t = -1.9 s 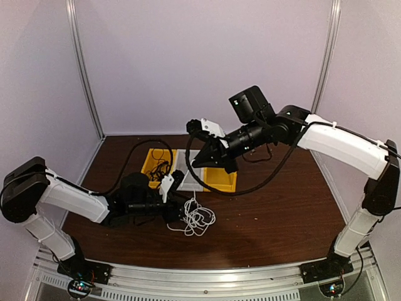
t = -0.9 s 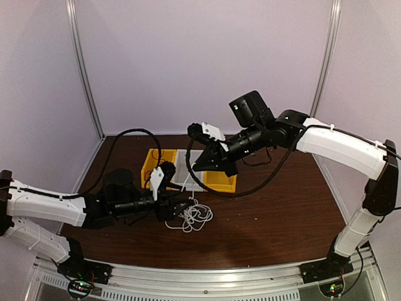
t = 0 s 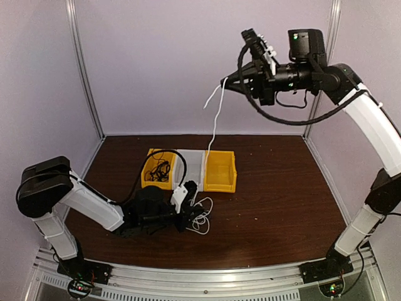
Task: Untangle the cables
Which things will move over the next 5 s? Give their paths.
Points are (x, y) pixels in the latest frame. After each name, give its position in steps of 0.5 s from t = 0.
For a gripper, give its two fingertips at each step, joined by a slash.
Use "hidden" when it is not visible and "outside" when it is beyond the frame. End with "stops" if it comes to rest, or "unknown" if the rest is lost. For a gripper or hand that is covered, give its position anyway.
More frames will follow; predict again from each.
white cable: (209, 149) (230, 128) (258, 107) (275, 107) (281, 108) (287, 105) (296, 102) (300, 100) (300, 98) (301, 109) (293, 156)
white cable: (199, 218) (198, 217) (211, 212) (234, 209) (239, 211) (235, 217) (223, 223) (206, 225) (192, 222) (188, 219) (182, 225)
white cable: (197, 220) (196, 219) (208, 216) (229, 214) (234, 218) (229, 224) (220, 230) (202, 231) (189, 227) (183, 223) (176, 228)
thin purple cable: (187, 220) (187, 220) (197, 219) (214, 217) (220, 217) (220, 218) (215, 221) (197, 221) (184, 218) (177, 218) (169, 220)
robot's left gripper: (202, 208)/(203, 210) (196, 212)/(198, 214) (191, 218)/(192, 220) (193, 203)/(200, 211) (237, 186)/(245, 195) (247, 208)/(248, 209) (230, 210)/(230, 211) (199, 220)/(201, 223) (186, 220)/(188, 221) (183, 220)/(184, 220) (172, 214)/(174, 216)
robot's right gripper: (223, 84)/(223, 84) (251, 65)/(251, 65) (304, 15)/(304, 15) (297, 35)/(297, 35) (300, 37)/(300, 37) (306, 26)/(306, 26) (332, 10)/(332, 10) (349, 2)/(349, 2) outside (374, 1)/(374, 1) (341, 82)/(341, 82)

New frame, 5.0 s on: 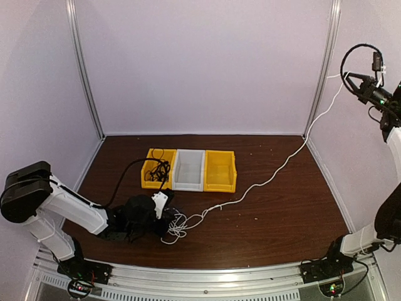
white cable: (294, 154) (267, 198) (266, 201) (266, 202) (266, 202) (266, 202) (267, 200) (269, 196) (271, 191) (279, 168) (264, 201)
white cable: (182, 225) (187, 225) (190, 226) (190, 227) (189, 228) (189, 229) (190, 228) (192, 224) (195, 220) (207, 203) (200, 223)
white cable: (176, 228) (182, 226) (184, 229) (184, 231) (184, 232) (182, 234) (183, 233) (184, 231) (186, 228) (186, 227) (183, 229)
robot's left gripper: (172, 215)/(174, 217) (174, 204)/(184, 211) (187, 208)/(195, 216) (193, 210)/(199, 215) (200, 217)/(200, 217) (198, 219)/(198, 219) (197, 218)/(197, 218) (187, 223)/(187, 223) (185, 223)/(185, 223) (183, 225)/(183, 225) (181, 226)/(181, 226)
robot's right gripper: (345, 74)/(345, 74) (306, 173)/(312, 165) (260, 205)/(259, 194) (237, 219)/(234, 209) (232, 222)/(229, 211) (229, 228)/(225, 217) (226, 223)/(226, 223) (252, 187)/(252, 187) (263, 175)/(263, 175) (282, 133)/(282, 133) (300, 105)/(300, 104)

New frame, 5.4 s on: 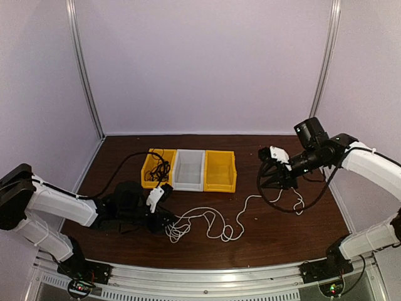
white cable: (264, 201) (264, 201) (264, 201) (264, 201) (265, 200) (270, 199) (265, 156) (266, 116) (249, 91) (232, 123) (225, 148)
white cable: (197, 223) (197, 223) (197, 223) (197, 223) (196, 223) (197, 224) (195, 227) (188, 231) (185, 232) stops
thin purple cable: (160, 226) (158, 227) (158, 227) (158, 227) (158, 227) (158, 227) hidden hidden hidden (152, 230) (151, 230)
robot's left gripper: (174, 216)/(176, 219) (171, 208)/(177, 213) (173, 209)/(178, 213) (182, 209)/(188, 215) (200, 220)/(206, 226) (211, 228)/(211, 228) (203, 230)/(203, 230) (190, 227)/(196, 232) (186, 223)/(194, 229) (185, 217)/(194, 223) (178, 211)/(188, 218)
robot's right gripper: (262, 186)/(261, 176) (247, 242)/(241, 229) (237, 241)/(233, 232) (238, 242)/(234, 233) (236, 235)/(236, 235) (230, 220)/(230, 220) (255, 108)/(255, 108) (259, 59)/(259, 59) (257, 13)/(257, 13) (227, 76)/(227, 76) (228, 110)/(228, 110)

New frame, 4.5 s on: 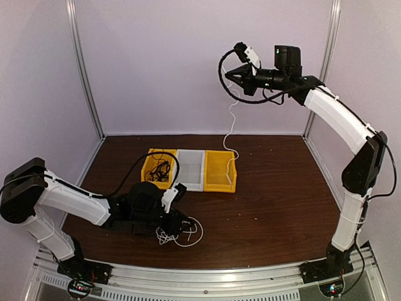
white cable: (232, 123) (225, 148) (221, 166) (220, 174) stops
white cable: (184, 232) (184, 232) (184, 232) (184, 232) (184, 232) (184, 232) (184, 232) (184, 232) (184, 232) (184, 231) (182, 206)
white cable: (172, 234) (172, 234) (172, 234) (172, 233) (172, 233) (172, 233) (172, 231) (172, 231) (172, 231) (172, 231) (173, 218)
robot's left gripper: (185, 217)/(194, 223) (178, 211)/(188, 218) (173, 207)/(185, 214) (165, 203)/(178, 210) (163, 204)/(177, 211) (161, 203)/(175, 210) (152, 198)/(166, 202) (148, 202)/(162, 205) (141, 203)/(157, 205) (150, 203)/(164, 208) (177, 198)/(183, 206)
robot's right gripper: (227, 75)/(227, 75) (228, 110)/(228, 110) (222, 142)/(222, 142) (215, 165)/(215, 165) (216, 171)/(216, 171) (217, 171)/(220, 167) (222, 168)/(225, 160) (200, 218)/(201, 209) (195, 224)/(196, 218) (195, 220)/(195, 220) (186, 184)/(186, 184)

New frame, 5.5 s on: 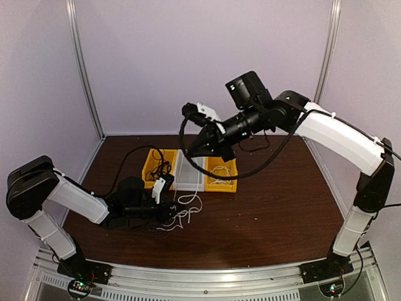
white cable: (186, 191) (216, 135) (250, 129) (273, 141) (271, 138) (269, 136) (243, 158) (219, 183) (207, 186) (199, 182) (198, 177)
white cable: (178, 214) (190, 188) (224, 180) (272, 197) (268, 195) (264, 192) (242, 189) (219, 196) (205, 202) (197, 203) (202, 206)
thin purple cable: (160, 228) (168, 223) (191, 214) (258, 224) (259, 220) (258, 216) (242, 211) (216, 223) (209, 226) (211, 223) (208, 231)
robot's left gripper: (183, 206)/(184, 207) (184, 196)/(185, 196) (169, 216)/(174, 219) (178, 205)/(186, 212) (235, 204)/(240, 214) (245, 187)/(250, 193) (238, 189)/(238, 189) (208, 158)/(208, 158) (202, 163)/(202, 163) (192, 154)/(192, 154) (178, 146)/(178, 146)
robot's right gripper: (189, 153)/(189, 153) (255, 60)/(255, 60) (285, 40)/(285, 40) (279, 54)/(279, 54) (278, 46)/(278, 46) (274, 52)/(274, 52) (279, 72)/(280, 67) (251, 167)/(248, 155) (227, 185)/(224, 171) (206, 195)/(203, 184) (210, 198)/(210, 198)

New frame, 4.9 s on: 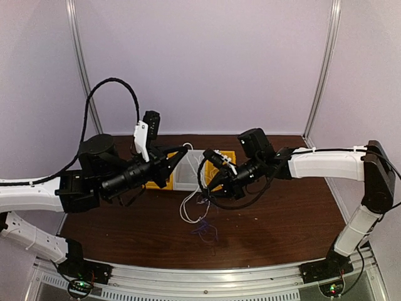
white cable: (196, 181) (110, 90) (122, 99) (207, 154) (220, 155) (222, 157) (222, 161) (219, 161) (216, 161) (221, 166) (223, 169)
white cable: (197, 204) (227, 200) (243, 197) stops
thin purple cable: (206, 228) (231, 223) (250, 217) stops
robot's left gripper: (185, 148)/(185, 148) (71, 51)/(71, 51) (136, 108)/(136, 108) (181, 141)/(181, 141) (202, 138)/(202, 138) (211, 142)/(211, 142) (205, 146)/(205, 146) (200, 145)/(200, 145) (194, 141)/(194, 141) (212, 154)/(212, 154) (227, 165)/(227, 165)
robot's right gripper: (203, 195)/(203, 195) (252, 189)/(252, 189) (272, 188)/(273, 180) (278, 171)/(282, 160) (281, 165)/(288, 157) (284, 162)/(291, 154) (285, 162)/(292, 154) stops

